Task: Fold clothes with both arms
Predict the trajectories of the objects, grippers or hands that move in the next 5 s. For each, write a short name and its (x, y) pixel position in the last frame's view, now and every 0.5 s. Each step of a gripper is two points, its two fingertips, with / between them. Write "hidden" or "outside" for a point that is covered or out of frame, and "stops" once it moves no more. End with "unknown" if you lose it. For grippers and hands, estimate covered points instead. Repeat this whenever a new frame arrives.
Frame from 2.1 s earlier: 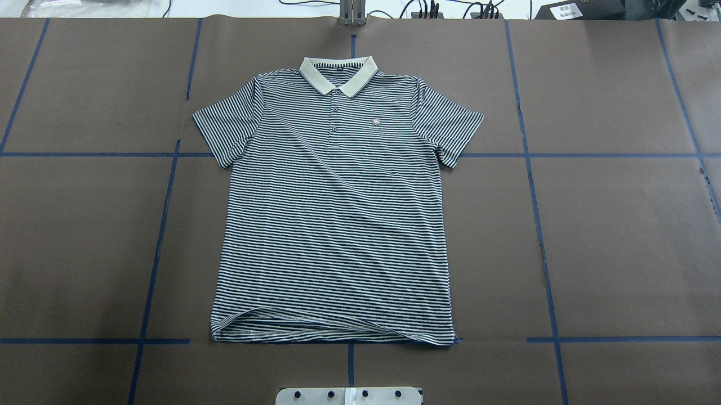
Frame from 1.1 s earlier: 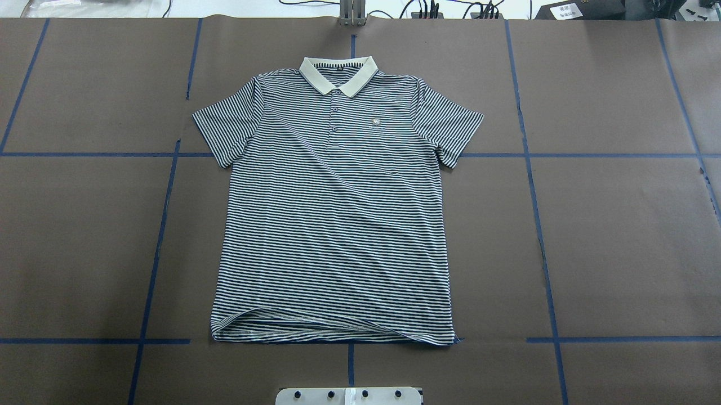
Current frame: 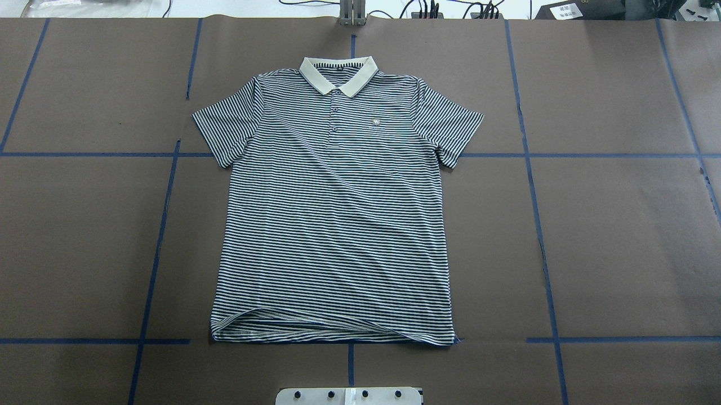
robot's right gripper: outside (697, 84)/outside (570, 84)/(607, 91) (491, 101)/(521, 106) (480, 112)/(500, 115) (472, 115)/(488, 117) (472, 119)/(487, 121) (475, 119)/(483, 120) (474, 115)/(474, 115) (439, 111)/(439, 111) (383, 112)/(383, 112)

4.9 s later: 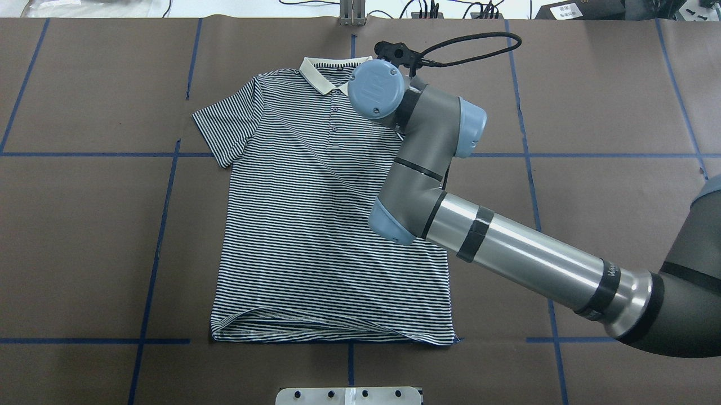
robot's left gripper: outside outside outside outside (56, 70)/(87, 84) (143, 83)/(170, 85) (184, 100)/(206, 100) (192, 109)/(213, 109) (193, 114)/(213, 114) stops
robot's right gripper: (387, 113)/(388, 113) (372, 113)/(372, 113) (359, 104)/(377, 110) (385, 71)/(427, 78) (512, 52)/(554, 50) (609, 56)/(646, 54) (616, 58)/(654, 55) stops

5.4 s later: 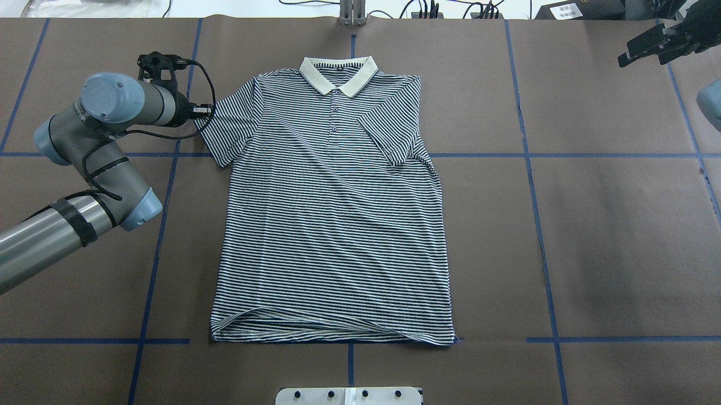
robot's left gripper: (198, 115)/(206, 115) (212, 109)/(213, 109) (261, 111)/(262, 110) (294, 121)/(303, 120) (272, 124)/(311, 126) (245, 154)/(287, 158) (232, 225)/(275, 226) (217, 275)/(253, 273) (205, 304)/(235, 301) (208, 327)/(231, 324) (214, 331)/(227, 329)
robot's right gripper: (620, 63)/(657, 60) (621, 64)/(658, 61) (624, 67)/(663, 64) (626, 67)/(664, 65) (608, 77)/(648, 81) (562, 155)/(603, 169) (497, 243)/(539, 263) (478, 273)/(520, 290) (475, 275)/(517, 293) stops

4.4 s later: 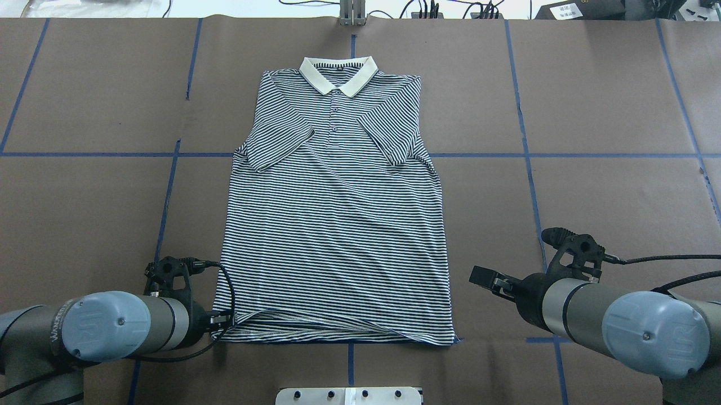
striped polo shirt: (336, 209) (336, 209) (336, 209) (336, 209) (336, 209) (336, 209) (336, 209) (336, 209) (342, 224) (349, 239) (355, 254)
robot's left gripper: (206, 322)/(231, 319) (214, 331)/(227, 329) (218, 328)/(219, 328) (217, 328)/(218, 328) (220, 328)/(221, 328) (221, 328)/(222, 328) (221, 328)/(222, 328) (221, 329)/(222, 328) (223, 329)/(224, 329) (215, 344)/(216, 344) (199, 338)/(200, 338)
robot's right gripper: (474, 276)/(516, 294) (473, 277)/(515, 295) (470, 281)/(512, 298) (448, 304)/(481, 321) (433, 322)/(465, 337) (430, 325)/(457, 338) (435, 326)/(460, 338) (436, 328)/(455, 337) (446, 328)/(447, 329) (477, 324)/(478, 325) (520, 335)/(522, 335)

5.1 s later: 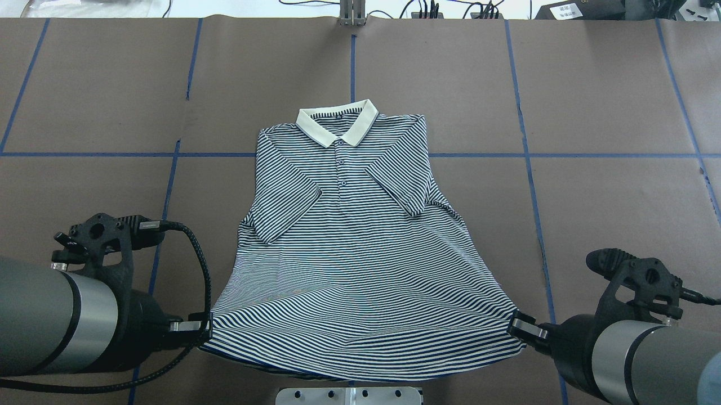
striped polo shirt: (356, 256) (353, 234) (349, 211) (346, 189) stops
robot's left gripper: (198, 331)/(200, 331) (199, 233)/(201, 233) (218, 165)/(219, 165) (230, 137)/(231, 137) (231, 135)/(233, 135) (233, 137)/(234, 137) (217, 134)/(246, 139) (203, 173)/(245, 182) (223, 230)/(253, 230) (227, 250)/(247, 249) (236, 266)/(254, 265)
robot's right gripper: (519, 330)/(520, 330) (487, 234)/(488, 234) (455, 140)/(456, 141) (432, 114)/(433, 114) (436, 117)/(436, 118) (440, 122)/(442, 123) (435, 111)/(462, 118) (464, 110)/(505, 115) stops

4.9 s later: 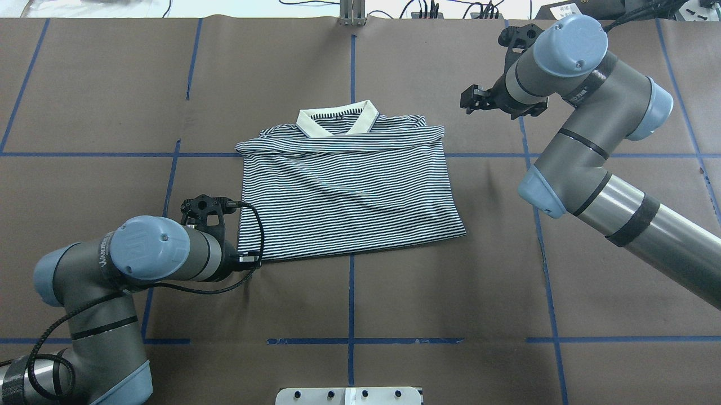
striped polo shirt: (346, 187) (346, 187) (346, 187) (346, 187) (346, 187) (345, 185) (325, 176) (299, 158) (280, 146) stops
robot's left gripper: (234, 264)/(253, 263) (238, 269)/(255, 268) (233, 258)/(251, 257) (236, 255)/(253, 254) (240, 255)/(253, 254) (239, 243)/(240, 243) (201, 184)/(202, 184) (188, 109)/(189, 109) (183, 79)/(184, 79) (164, 70)/(198, 81) (163, 71)/(200, 82)
robot's right gripper: (469, 110)/(509, 115) (469, 110)/(509, 115) (469, 110)/(509, 115) (469, 111)/(509, 116) (469, 111)/(510, 116) (470, 111)/(510, 116) (470, 111)/(510, 116) (469, 111)/(510, 116) (464, 110)/(504, 116) (416, 102)/(452, 117) (363, 98)/(387, 116)

